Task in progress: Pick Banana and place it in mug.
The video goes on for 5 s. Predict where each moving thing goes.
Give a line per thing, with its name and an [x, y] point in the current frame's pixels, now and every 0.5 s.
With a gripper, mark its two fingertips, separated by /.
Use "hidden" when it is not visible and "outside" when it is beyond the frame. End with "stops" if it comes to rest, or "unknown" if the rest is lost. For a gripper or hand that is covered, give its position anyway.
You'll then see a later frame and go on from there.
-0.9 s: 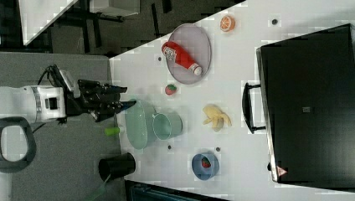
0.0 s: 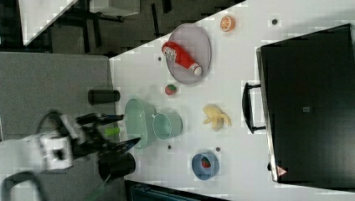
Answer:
yellow peeled toy banana: [216, 117] [216, 117] [216, 117] [214, 117] [212, 116] [209, 116] [172, 124] [145, 128] [141, 132] [137, 137] [148, 133]
black two-finger gripper: [124, 117]/[141, 139] [166, 115]/[183, 132] [206, 114]/[221, 125] [208, 115]/[223, 125] [208, 116]/[220, 123] [207, 117]/[214, 122] [168, 125]/[177, 132] [142, 129]/[152, 136] [137, 132]/[145, 140] [132, 136]/[139, 144] [136, 129]/[145, 140]

